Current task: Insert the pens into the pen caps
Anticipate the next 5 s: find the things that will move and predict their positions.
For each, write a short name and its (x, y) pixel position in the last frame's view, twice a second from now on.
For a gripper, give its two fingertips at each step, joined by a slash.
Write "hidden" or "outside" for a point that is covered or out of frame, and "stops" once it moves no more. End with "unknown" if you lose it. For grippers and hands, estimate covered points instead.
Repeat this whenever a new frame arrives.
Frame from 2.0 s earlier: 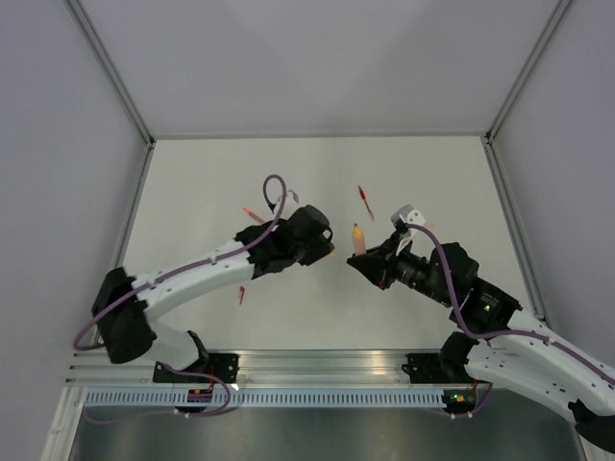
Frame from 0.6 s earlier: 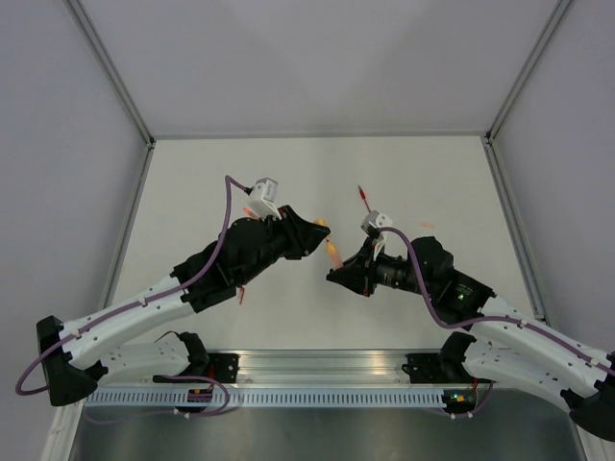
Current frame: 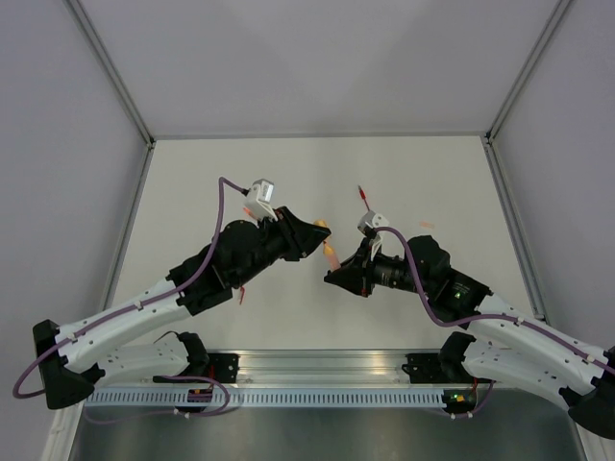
orange highlighter cap: (323, 228) (320, 229) (320, 230) (319, 232) (317, 233) (316, 231) (317, 232) (321, 237) (326, 240) (329, 247) (328, 242)
robot's left gripper: (324, 230)/(328, 229) (321, 231)/(325, 231) (321, 231)/(325, 230) (321, 235)/(325, 234) (318, 236)/(322, 235) (318, 232)/(322, 232) (319, 234)/(323, 233) (322, 239)/(326, 239) (327, 244)/(331, 243) (328, 253)/(333, 252) (327, 267)/(341, 268)

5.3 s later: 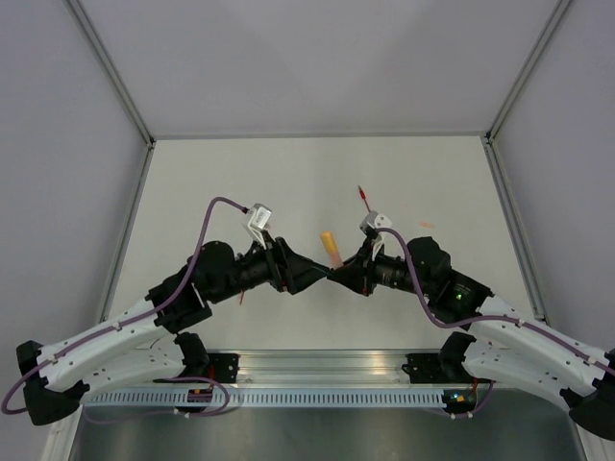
orange highlighter body: (333, 255) (329, 270) (327, 274) (326, 276) (328, 280) (331, 285) (334, 288) (336, 291) (338, 290) (335, 278) (333, 278)
orange highlighter cap: (328, 239) (321, 253) (319, 259) (318, 261) (321, 266) (324, 272) (327, 276) (329, 279) (331, 277) (330, 263) (328, 263)
robot's left gripper: (315, 261)/(329, 268) (301, 240)/(317, 256) (309, 236)/(309, 236) (325, 238)/(325, 238) (338, 240)/(338, 240) (347, 251)/(347, 251) (352, 257)/(352, 257) (358, 262)/(358, 262) (361, 279)/(361, 279) (355, 284)/(355, 284) (348, 261)/(348, 261)
robot's right gripper: (329, 273)/(330, 271) (323, 288)/(324, 285) (322, 293)/(323, 291) (321, 297)/(321, 295) (322, 297)/(322, 295) (326, 304)/(326, 301) (330, 307)/(330, 304) (333, 310)/(334, 308) (331, 301)/(332, 299) (330, 297)/(330, 295) (325, 296)/(325, 294)

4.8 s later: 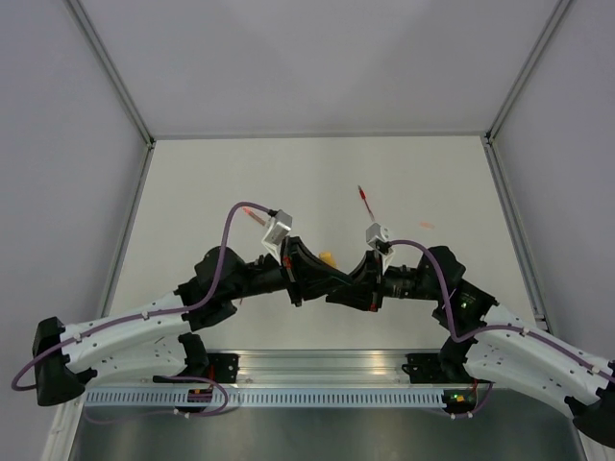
orange highlighter body: (332, 276) (333, 280) (334, 282) (335, 284) (335, 286) (336, 289) (340, 292) (340, 292) (339, 290) (335, 277) (328, 256)
orange highlighter cap: (328, 260) (328, 267) (330, 270) (330, 272) (331, 273) (331, 276) (336, 278) (336, 279) (334, 276) (331, 262) (324, 242)
robot's left gripper: (353, 278)/(353, 278) (347, 252)/(347, 252) (354, 250)/(354, 250) (357, 250)/(357, 250) (358, 250)/(358, 250) (360, 254)/(360, 254) (366, 255)/(366, 255) (364, 258)/(364, 258) (361, 253)/(361, 253) (349, 241)/(349, 241) (281, 206)/(294, 208)
robot's right gripper: (326, 295)/(327, 293) (326, 299)/(326, 297) (327, 302)/(327, 300) (328, 305)/(328, 303) (329, 307)/(328, 304) (330, 310)/(330, 308) (332, 312)/(332, 310) (334, 313)/(335, 310) (335, 310)/(335, 308) (328, 303)/(329, 301) (322, 274)/(324, 273)

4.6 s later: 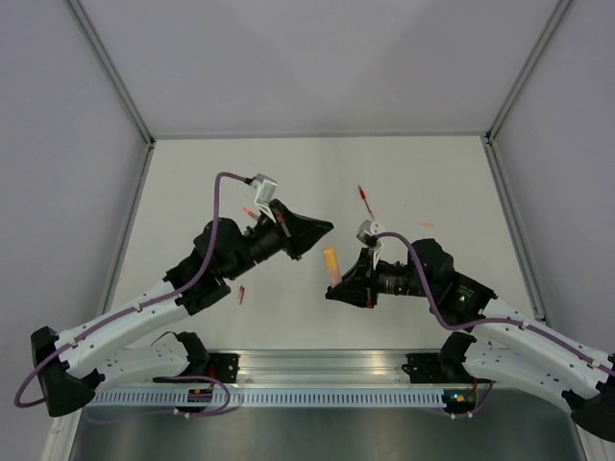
orange highlighter body: (333, 272) (326, 250) hidden hidden hidden (329, 247) stops
orange highlighter cap: (330, 257) (322, 236) hidden hidden hidden (320, 233) stops
thin red pen: (366, 203) (366, 203) (366, 203) (366, 203) (366, 203) (366, 203) (357, 210) (332, 229) (314, 246) (308, 255) (310, 257)
robot's left gripper: (333, 223)/(333, 223) (273, 227)/(291, 228) (255, 241)/(276, 242) (252, 239)/(274, 240) (250, 241)/(272, 242) (251, 241)/(273, 243) (254, 240)/(277, 243) (277, 242)/(298, 246) (294, 233)/(309, 236) (312, 235)/(312, 235) (313, 240)/(314, 240)
robot's right gripper: (327, 292)/(327, 290) (321, 267)/(323, 266) (329, 258)/(332, 258) (331, 254)/(343, 254) (357, 201)/(368, 198) (367, 211)/(376, 208) (368, 211)/(368, 211) (341, 240)/(341, 240) (318, 258)/(318, 258) (310, 267)/(310, 267) (304, 278)/(304, 278)

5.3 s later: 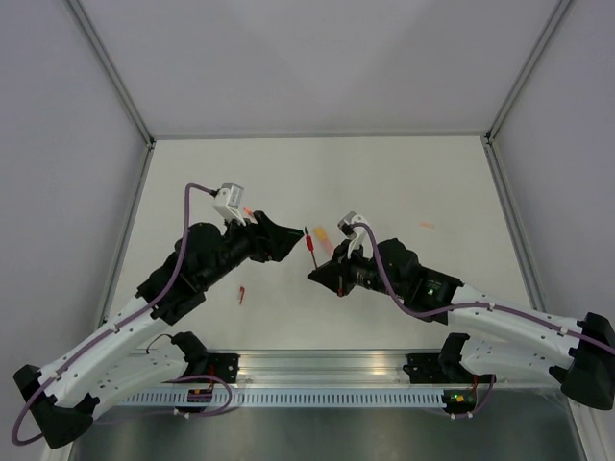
thin red pen: (313, 255) (329, 238) (336, 236) (336, 236) (336, 236) (336, 236) (334, 238) (320, 248) (311, 258) (304, 267) (304, 265)
red pen cap: (241, 295) (241, 295) (241, 295) (241, 295) (241, 295) (241, 295) (263, 278) (286, 237) (287, 226) (287, 219) (289, 225)
robot's left gripper: (282, 228)/(302, 231) (245, 233)/(267, 233) (231, 275)/(241, 276) (237, 285)/(246, 286) (237, 291)/(243, 291) (241, 293)/(241, 293) (263, 275)/(263, 275) (284, 232)/(284, 232) (288, 215)/(288, 215) (284, 213)/(284, 213) (286, 218)/(286, 218)
robot's right gripper: (312, 272)/(312, 272) (325, 257)/(325, 257) (332, 256)/(332, 256) (332, 256)/(332, 256) (332, 255)/(332, 255) (332, 255)/(332, 255) (330, 256)/(330, 256) (318, 266)/(318, 266) (308, 277)/(308, 277) (303, 285)/(303, 285) (304, 283)/(304, 283)

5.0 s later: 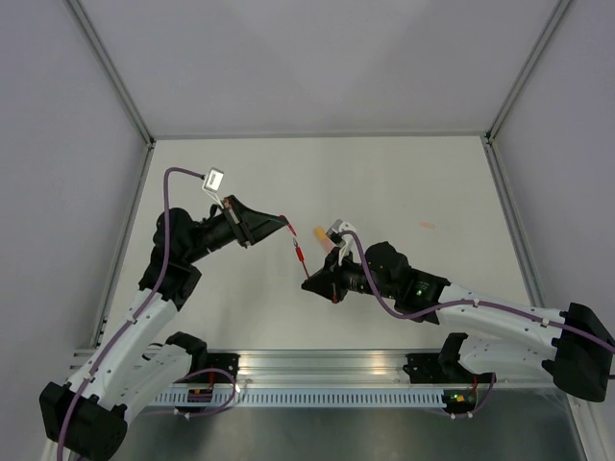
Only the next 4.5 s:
thin red pen: (304, 265) (304, 265) (304, 265) (307, 267) (307, 267) (306, 267) (307, 268) (315, 273) (325, 272) (326, 259)
red pen cap: (289, 226) (292, 232) (296, 238) (299, 243) (299, 243) (299, 244) (301, 247) (312, 251) (319, 250) (318, 235)
robot's left gripper: (286, 219)/(286, 219) (288, 225)/(288, 225) (294, 232)/(294, 232) (299, 239)/(299, 239) (299, 244)/(304, 248) (298, 241)/(303, 245) (299, 238)/(300, 239) (313, 245)/(313, 245) (322, 245)/(322, 245) (322, 241)/(322, 241)
robot's right gripper: (304, 283)/(304, 283) (304, 283)/(304, 283) (305, 282)/(305, 282) (307, 285)/(307, 285) (307, 285)/(307, 285) (307, 285)/(307, 285) (306, 286)/(306, 286) (312, 290)/(312, 290) (325, 289)/(325, 289) (327, 276)/(327, 276)

